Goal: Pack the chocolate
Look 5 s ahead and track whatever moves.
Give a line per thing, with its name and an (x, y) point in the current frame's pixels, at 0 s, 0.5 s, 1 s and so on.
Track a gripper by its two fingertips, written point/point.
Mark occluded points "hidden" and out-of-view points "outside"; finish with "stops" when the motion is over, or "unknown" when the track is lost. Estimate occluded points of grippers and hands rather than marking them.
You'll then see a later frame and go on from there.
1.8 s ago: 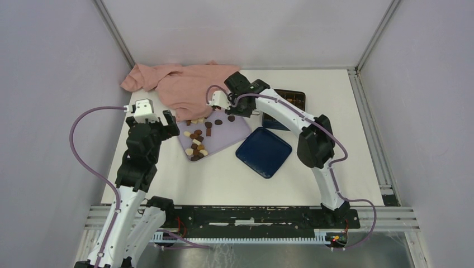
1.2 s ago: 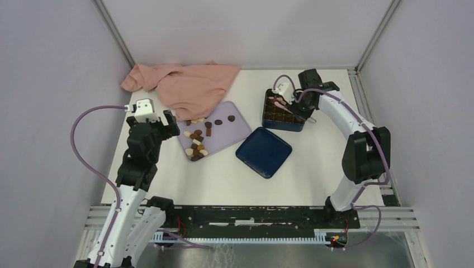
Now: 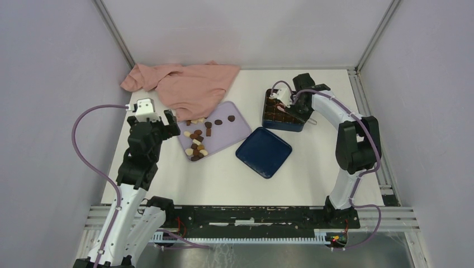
pink-tipped tongs: (294, 113) (293, 112) (291, 111) (290, 111) (284, 110) (248, 125) (229, 133) (228, 133) stops
robot's right gripper: (301, 121)/(303, 117) (303, 120)/(305, 117) (302, 119)/(304, 116) (302, 120)/(304, 115) (295, 118)/(297, 114) (250, 124)/(250, 119) (240, 136)/(240, 130) (238, 136)/(238, 129) (235, 136)/(234, 129) stops

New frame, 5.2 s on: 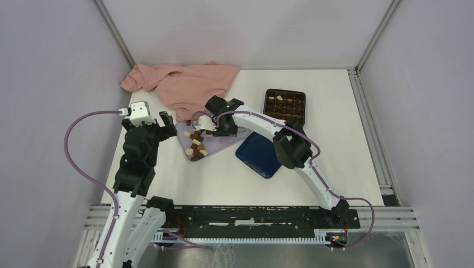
pink-tipped tongs: (224, 132) (221, 135) (226, 136) (232, 129) (266, 123) (305, 116) (305, 119) (306, 117) (297, 117) (254, 126) (220, 145)
rectangular brown chocolate: (209, 133) (207, 136) (210, 137) (214, 128) (249, 118) (289, 108) (289, 111) (290, 110) (289, 110) hidden (289, 110)
robot's right gripper: (233, 135)/(232, 128) (232, 137)/(231, 131) (236, 138)/(236, 133) (241, 133)/(240, 127) (269, 119)/(270, 113) (309, 124)/(312, 119) (310, 125)/(313, 121) (311, 125)/(314, 120) (308, 120)/(311, 114) (255, 135)/(255, 128) (231, 147)/(230, 141)

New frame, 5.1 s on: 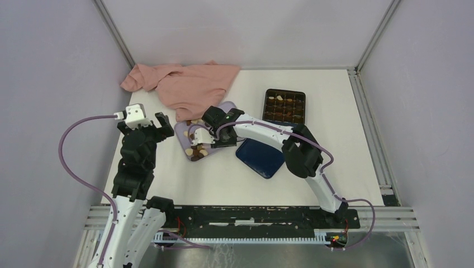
pink-tipped tongs: (219, 143) (218, 141) (217, 139) (216, 140) (215, 140) (216, 141) (220, 139) (237, 130) (294, 112) (312, 116) (316, 120)
square brown chocolate: hidden hidden (200, 138) hidden hidden hidden hidden (219, 128) (276, 102) (296, 104) (300, 109)
robot's left gripper: (142, 122)/(166, 116) (143, 122)/(166, 116) (143, 122)/(166, 116) (143, 122)/(166, 116) (143, 122)/(166, 116) (143, 122)/(167, 116) (144, 122)/(167, 116) (144, 122)/(167, 116) (155, 119)/(178, 115) (184, 114)/(202, 112) (190, 114)/(208, 112)
robot's right gripper: (231, 144)/(230, 138) (230, 140)/(229, 134) (228, 139)/(227, 132) (228, 139)/(227, 133) (225, 139)/(225, 132) (225, 139)/(224, 134) (231, 141)/(230, 136) (243, 131)/(243, 126) (302, 119)/(305, 114) (316, 123)/(319, 119) (321, 126)/(324, 122)

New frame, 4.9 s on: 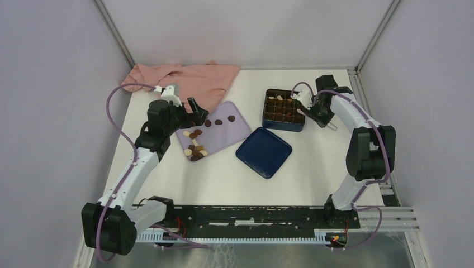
pink-tipped tongs: (316, 119) (315, 122) (301, 119) (282, 116) (275, 120) (269, 124) (263, 129) stops
robot's left gripper: (190, 114)/(208, 112) (190, 118)/(208, 116) (189, 120)/(206, 119) (199, 128)/(205, 128) (221, 130)/(228, 128) (236, 124)/(250, 121) (244, 124)/(258, 120) (252, 121)/(257, 118) (250, 123)/(254, 119) (248, 121)/(252, 117) (247, 123)/(253, 115)
robot's right gripper: (321, 126)/(324, 121) (320, 129)/(323, 125) (318, 125)/(322, 120) (283, 125)/(286, 119) (267, 131)/(268, 126) (262, 140)/(263, 135) (259, 140)/(260, 136) (259, 141)/(260, 136) (260, 147)/(262, 134) (257, 141)/(258, 131) (257, 138)/(258, 134)

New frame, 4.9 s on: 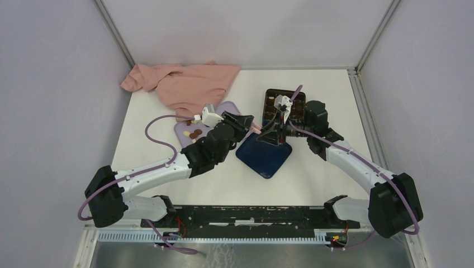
pink-tipped tongs: (262, 132) (262, 126) (244, 134) (227, 139) (219, 138) (214, 141) (211, 138) (213, 137) (213, 138) (235, 131) (264, 122)
white chocolate: hidden hidden (195, 143) (195, 143) (195, 143) (195, 143) (195, 142) (196, 140) (196, 141) (218, 132) (247, 120)
robot's left gripper: (248, 121)/(252, 116) (228, 123)/(245, 116) (163, 109)/(182, 100) (156, 118)/(178, 112) stops
robot's right gripper: (256, 138)/(257, 133) (261, 134)/(262, 129) (248, 136)/(249, 130) (228, 143)/(227, 137) (222, 142)/(222, 136) (218, 146)/(218, 140) (215, 144)/(215, 138) (218, 142)/(218, 135) (217, 144)/(218, 138) (219, 141)/(219, 138) (253, 122)/(254, 119)

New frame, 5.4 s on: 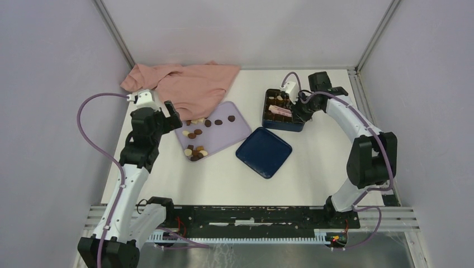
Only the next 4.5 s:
pink-tipped tongs: (290, 114) (287, 115) (287, 118) (287, 114) (254, 118) (236, 123) (231, 124) (227, 124) (226, 125) (253, 115)
round dark chocolate: (208, 124) (208, 124) (208, 124) (208, 124) (208, 124) (208, 124) (208, 123) (208, 123) (209, 124) (235, 111)
robot's right gripper: (292, 120)/(294, 117) (290, 122)/(292, 119) (289, 124)/(292, 120) (288, 120)/(291, 116) (257, 123)/(258, 118) (237, 130)/(237, 125) (233, 129)/(234, 124) (227, 129)/(228, 122) (226, 129)/(227, 124) (244, 122)/(244, 117)

